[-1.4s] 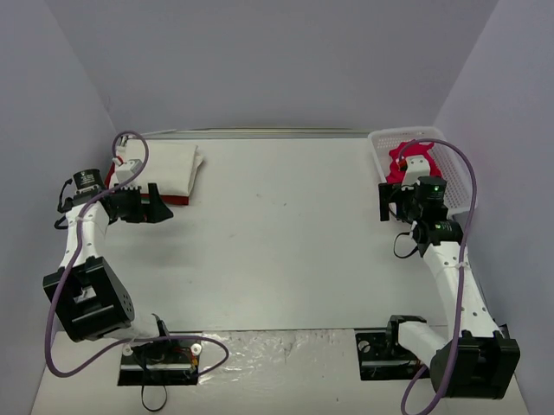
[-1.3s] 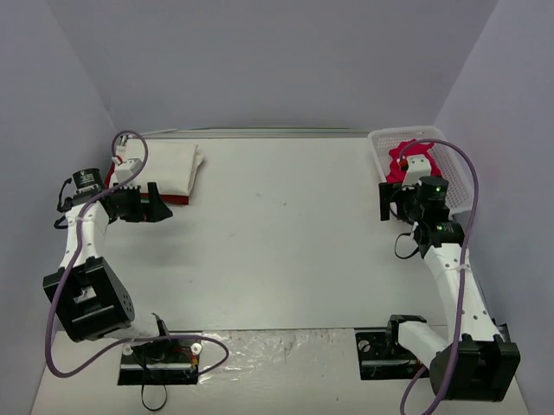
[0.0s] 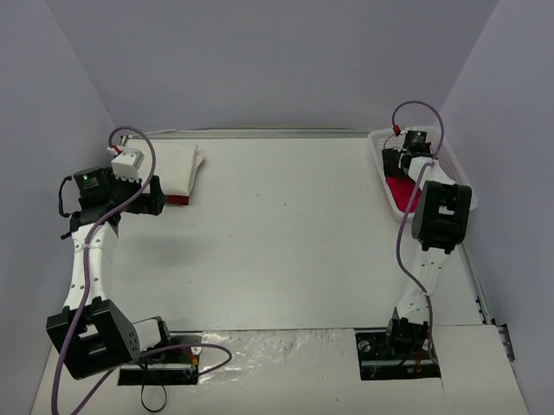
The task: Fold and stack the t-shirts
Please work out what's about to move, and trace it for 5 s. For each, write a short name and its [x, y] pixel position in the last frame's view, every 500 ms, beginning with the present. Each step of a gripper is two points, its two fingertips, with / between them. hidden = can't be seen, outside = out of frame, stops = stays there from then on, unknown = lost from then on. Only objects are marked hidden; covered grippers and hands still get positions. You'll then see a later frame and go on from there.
red t-shirt: [410, 179] [410, 179] [410, 178] [398, 171] [371, 170] [341, 204] [327, 220] stops
left gripper: [165, 201]/[157, 176] [168, 204]/[158, 179] [172, 208]/[159, 181] [173, 209]/[159, 182] [175, 210]/[160, 183] [179, 211]/[164, 184] [195, 217]/[184, 188] [202, 222]/[195, 191] [204, 224]/[200, 193] [214, 228]/[215, 198] [223, 231]/[229, 201]
right gripper: [389, 177]/[387, 150] [397, 166]/[396, 148] [406, 154]/[405, 145] [401, 140]/[400, 135] [381, 144]/[377, 134] [359, 197]/[347, 173] [347, 233]/[330, 204] [347, 236]/[330, 209] [348, 232]/[336, 216] [348, 232]/[334, 210] [349, 231]/[334, 208]

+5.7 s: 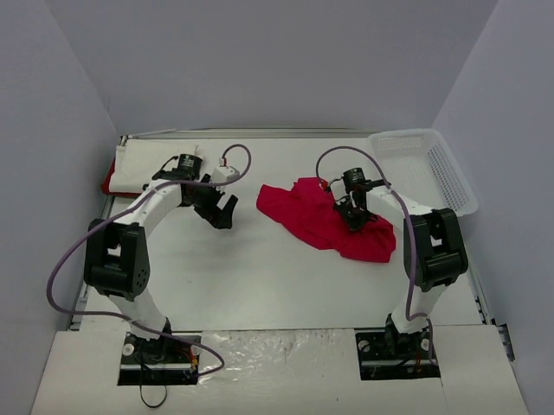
red t-shirt: [327, 220] [327, 220] [327, 220] [323, 219] [315, 218] [285, 197] [277, 187] [263, 210] [249, 237] [245, 253] [245, 253]
left gripper: [229, 227]/[235, 197] [255, 203]/[253, 169] [265, 203]/[266, 171] [255, 199]/[257, 193] [238, 189]/[242, 184] [195, 167]/[199, 163] [174, 158]/[176, 154] [167, 176]/[169, 172] [168, 202]/[170, 197] [179, 226]/[181, 221] [177, 228]/[180, 222]
right gripper: [352, 231]/[348, 226] [353, 233]/[350, 228] [353, 233]/[350, 228] [355, 227]/[351, 223] [358, 217]/[355, 213] [370, 189]/[365, 184] [376, 158]/[372, 153] [386, 190]/[374, 169] [378, 225]/[361, 193] [331, 243]/[315, 213] [305, 260]/[290, 233]

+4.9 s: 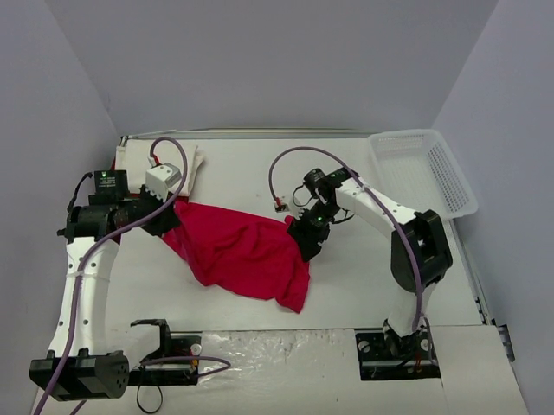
red t-shirt: [245, 253] [245, 252] [244, 252] [261, 212] [273, 189] [268, 201] [269, 204] [270, 191] [271, 178] [267, 204] [268, 222]
left gripper: [177, 227]/[180, 222] [176, 228]/[178, 223] [174, 229]/[177, 224] [168, 191]/[170, 186] [165, 169]/[168, 165] [168, 173]/[171, 169] [167, 174]/[170, 169] [157, 160]/[159, 156] [146, 146]/[148, 142] [130, 156]/[133, 151] [143, 161]/[147, 147]
right gripper: [307, 260]/[290, 230] [300, 258]/[290, 241] [294, 256]/[289, 251] [335, 209]/[332, 205] [368, 178]/[365, 173] [366, 186]/[363, 182] [367, 187]/[365, 183] [383, 168]/[381, 163] [399, 149]/[397, 143] [413, 149]/[412, 144] [406, 148]/[401, 135]

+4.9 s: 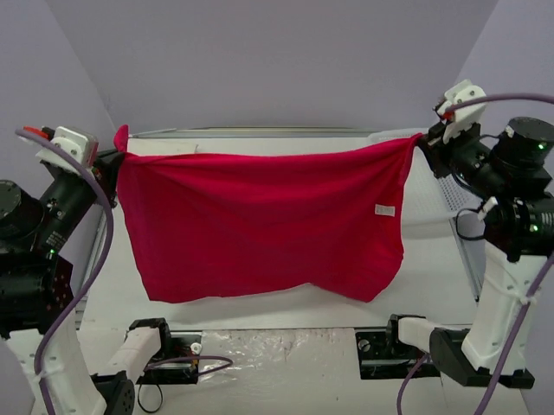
red t-shirt: [263, 221] [279, 225] [283, 226] [285, 227] [285, 227] [285, 227] [285, 227] [285, 227] [288, 225] [292, 222] [297, 220]
left gripper: [122, 157]/[125, 152] [190, 171]/[197, 137] [191, 192]/[206, 158] [189, 210]/[206, 177] [182, 219]/[196, 184] [180, 222]/[191, 186] [181, 224]/[192, 187] [182, 225]/[193, 188] [186, 223]/[197, 188] [189, 220]/[201, 186] [192, 218]/[205, 184]
right gripper: [420, 144]/[418, 138] [374, 161]/[364, 129] [370, 180]/[356, 148] [363, 191]/[350, 162] [356, 185]/[345, 160] [358, 178]/[346, 154] [362, 178]/[349, 154] [364, 179]/[352, 155] [362, 179]/[351, 156] [362, 176]/[352, 155] [361, 172]/[353, 154]

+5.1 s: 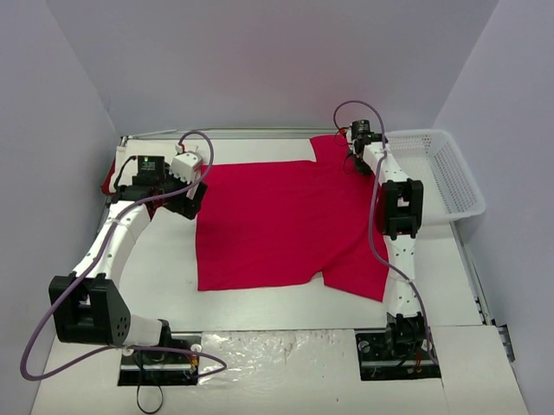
red t-shirt: [297, 220] [297, 220] [297, 220] [297, 220] [297, 220] [297, 220] [297, 219] [298, 217] [297, 213] [294, 211] [286, 206]
left gripper: [192, 219]/[205, 184] [189, 242]/[211, 213] [190, 270]/[218, 249] [191, 291]/[224, 279] [193, 298]/[226, 287] [193, 298]/[226, 287] [193, 285]/[215, 278] [193, 268]/[200, 266] [187, 244]/[191, 242] [182, 236]/[186, 234] [171, 227]/[176, 225]
right gripper: [361, 174]/[353, 155] [364, 186]/[354, 157] [362, 211]/[353, 179] [359, 227]/[353, 195] [358, 231]/[352, 199] [358, 232]/[352, 199] [361, 233]/[353, 201] [365, 235]/[355, 204] [372, 254]/[351, 227] [371, 268]/[343, 242] [355, 245]/[330, 219]

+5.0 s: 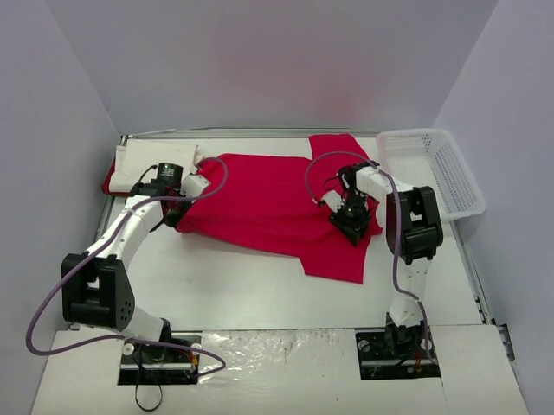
right gripper: [355, 245]/[331, 219] [351, 246]/[326, 220] [345, 272]/[314, 254] [338, 280]/[306, 265] [333, 280]/[305, 268] [334, 272]/[319, 266] [336, 259]/[329, 254] [340, 237]/[325, 224] [344, 216]/[320, 194] [345, 228]/[320, 206] [342, 232]/[317, 211]

